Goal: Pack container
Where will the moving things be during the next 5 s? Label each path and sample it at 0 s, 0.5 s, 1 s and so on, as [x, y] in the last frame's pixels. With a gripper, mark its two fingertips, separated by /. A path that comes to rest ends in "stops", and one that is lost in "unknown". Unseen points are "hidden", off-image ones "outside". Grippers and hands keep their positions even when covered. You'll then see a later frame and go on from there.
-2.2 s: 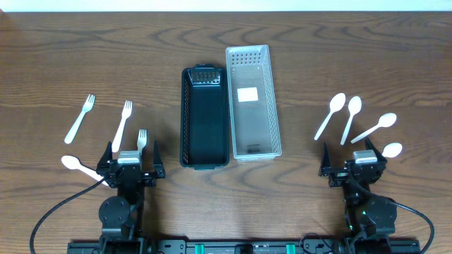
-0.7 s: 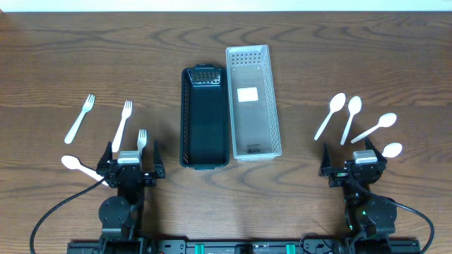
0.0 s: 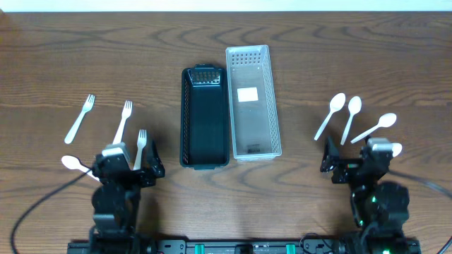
robot's left gripper: [116, 149]/[152, 142] [114, 142]/[153, 133] [116, 128]/[148, 119] [122, 146]/[153, 141] [125, 147]/[155, 147] [122, 152]/[152, 151] [126, 155]/[155, 154] [128, 153]/[155, 153] [125, 153]/[151, 154] [130, 154]/[146, 154] [135, 154]/[136, 154]
robot's right gripper: [328, 137]/[365, 137] [324, 115]/[362, 118] [321, 120]/[358, 123] [323, 120]/[361, 123] stops

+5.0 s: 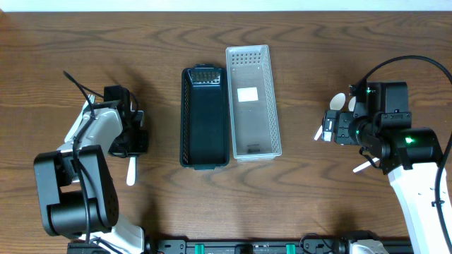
white plastic fork: [133, 157] [135, 159] [175, 129] [202, 118] [206, 129] stops
robot's left gripper: [135, 154]/[136, 154] [137, 156]/[137, 156] [173, 113]/[174, 113] [206, 113]/[206, 113] [195, 117]/[213, 121] [112, 78]/[147, 79] [103, 106]/[130, 108] [106, 118]/[130, 120] [111, 124]/[130, 126] [112, 127]/[122, 127] [125, 125]/[126, 125]

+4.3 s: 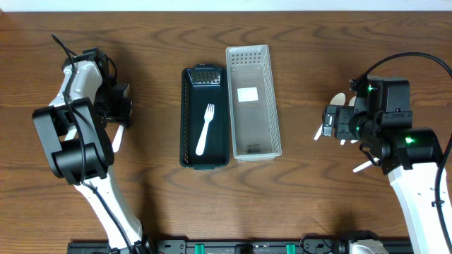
white plastic fork: [122, 126] [124, 126] [125, 126] [144, 113] [176, 99] [208, 110] [197, 121] stops
robot's left gripper: [110, 126]/[126, 127] [117, 126]/[123, 126] [128, 125]/[128, 125] [126, 121]/[126, 121] [191, 94]/[191, 94] [209, 107]/[210, 107] [198, 110]/[211, 112] [93, 74]/[127, 72] [50, 96]/[81, 98] [68, 114]/[93, 119] [73, 120]/[97, 125]

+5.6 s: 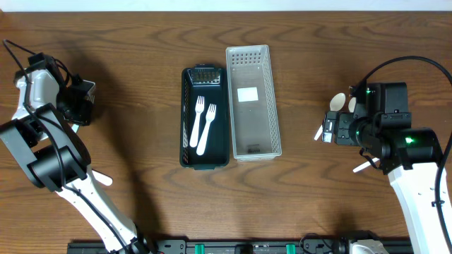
pale mint plastic fork: [81, 119] [79, 119] [81, 118] [145, 105] [199, 98] [210, 112] [202, 123] stops
robot's left gripper: [78, 122]/[88, 124] [80, 123]/[81, 123] [85, 118]/[86, 118] [131, 87]/[132, 87] [210, 100]/[211, 100] [212, 114]/[212, 114] [196, 112]/[208, 113] [111, 96]/[142, 89] [56, 166]/[77, 135] [71, 180]/[92, 151] [76, 181]/[94, 156]
robot's right gripper: [324, 122]/[362, 125] [324, 122]/[362, 125] [324, 120]/[362, 124] [323, 110]/[361, 114] [323, 113]/[361, 116] [323, 122]/[361, 125] [323, 122]/[361, 125] [323, 118]/[361, 120] stops

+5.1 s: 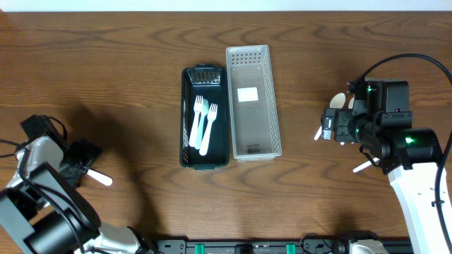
white plastic spoon with thick handle: [85, 170] [85, 170] [85, 172] [128, 145] [172, 118] [203, 124] [213, 128] stops
robot's left gripper: [78, 182]/[96, 157] [81, 178]/[91, 164] [85, 172]/[85, 171] [92, 159]/[93, 159] [168, 106]/[168, 105] [213, 120]/[213, 120] [192, 115]/[210, 115] [119, 109]/[153, 103] [109, 117]/[140, 114] [114, 118]/[144, 115] [114, 118]/[144, 115]
robot's right gripper: [323, 118]/[361, 119] [323, 118]/[361, 119] [323, 118]/[361, 119] [323, 117]/[361, 119] [323, 111]/[361, 112] [323, 114]/[361, 116] [323, 114]/[361, 115] [336, 90]/[374, 101] [317, 100]/[347, 113] [312, 104]/[340, 116] [317, 105]/[334, 113]

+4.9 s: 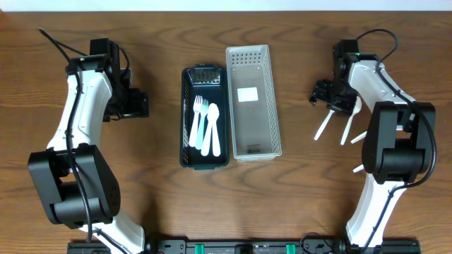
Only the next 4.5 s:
white plastic spoon with thin handle: [331, 115] [323, 110] [315, 105] [269, 101] [246, 109] [242, 120] stops
robot's right gripper: [315, 104]/[336, 113] [324, 109]/[325, 109] [314, 101]/[314, 101] [256, 80]/[256, 80] [242, 110]/[254, 109] [256, 79]/[276, 79] [358, 79]/[379, 88] [344, 116]/[363, 125] [343, 118]/[362, 126] [343, 120]/[358, 126]

